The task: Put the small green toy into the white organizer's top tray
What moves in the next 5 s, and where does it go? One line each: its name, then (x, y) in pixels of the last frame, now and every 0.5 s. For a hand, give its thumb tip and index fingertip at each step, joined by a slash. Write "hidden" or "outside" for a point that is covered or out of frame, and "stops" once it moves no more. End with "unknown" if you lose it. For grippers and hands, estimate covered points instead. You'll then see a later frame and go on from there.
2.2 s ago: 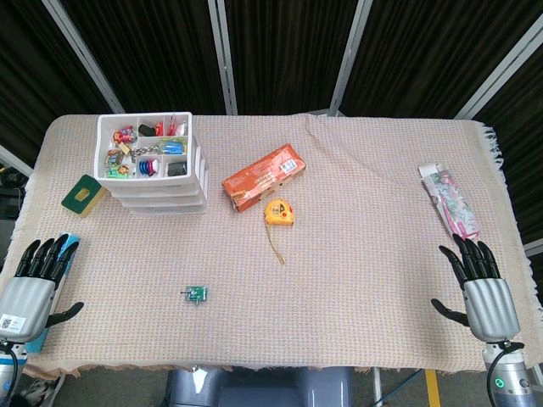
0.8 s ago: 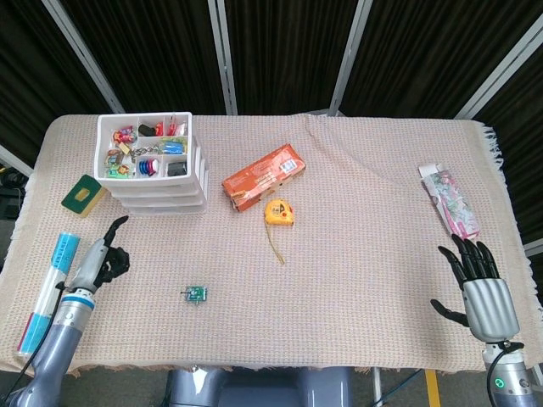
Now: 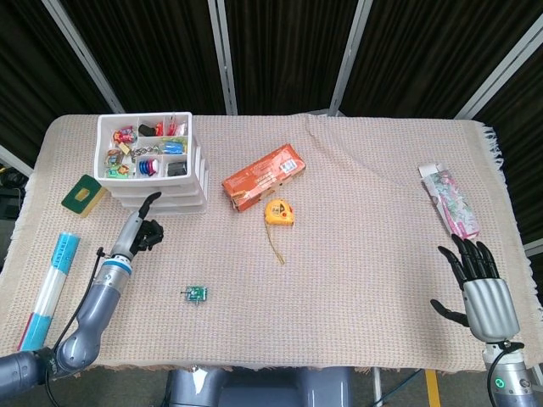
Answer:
clear plastic drawer: (151, 170) (152, 171) (153, 177) (153, 184) (153, 186) (153, 186) (153, 192) (154, 197) (154, 202) stops
left robot hand: (158, 225)/(160, 193) (164, 221)/(168, 193) (164, 226)/(172, 200) (157, 239)/(169, 216) (137, 239)/(155, 213) (119, 226)/(135, 202) (117, 224)/(129, 215) (116, 225)/(127, 211) (112, 226)/(125, 198) (135, 243)/(157, 221) (159, 310)/(180, 270)

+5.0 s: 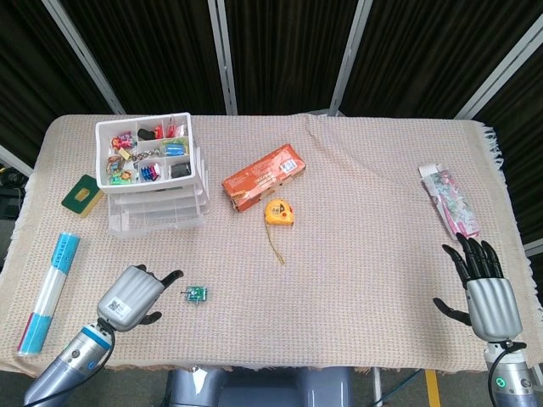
small green toy: (196, 294) (196, 294) (196, 294) (197, 294) (202, 288) (192, 246) (165, 214) (156, 210) (152, 213) stops
left robot hand: (160, 315)/(182, 273) (170, 312)/(186, 277) (182, 309)/(194, 277) (192, 304)/(202, 279) (199, 298)/(207, 276) (190, 257)/(196, 234) (163, 225)/(167, 201) (156, 220)/(161, 194) (153, 220)/(162, 192) (167, 260)/(174, 240) (155, 261)/(161, 242)

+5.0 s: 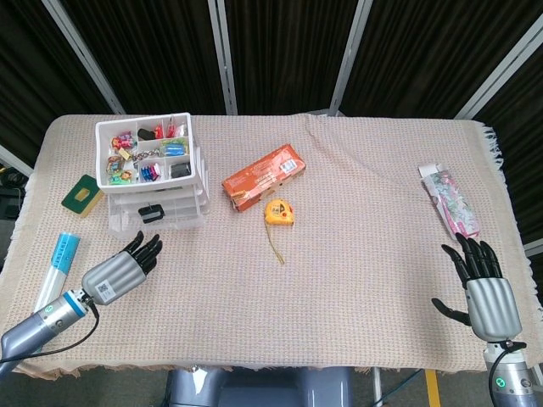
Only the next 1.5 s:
small green toy: (152, 213) (148, 196) hidden hidden
clear plastic drawer: (154, 203) (152, 185) (151, 171) (152, 172)
left robot hand: (155, 261)/(161, 242) (158, 239)/(162, 220) (145, 218)/(146, 200) (127, 249)/(144, 229)

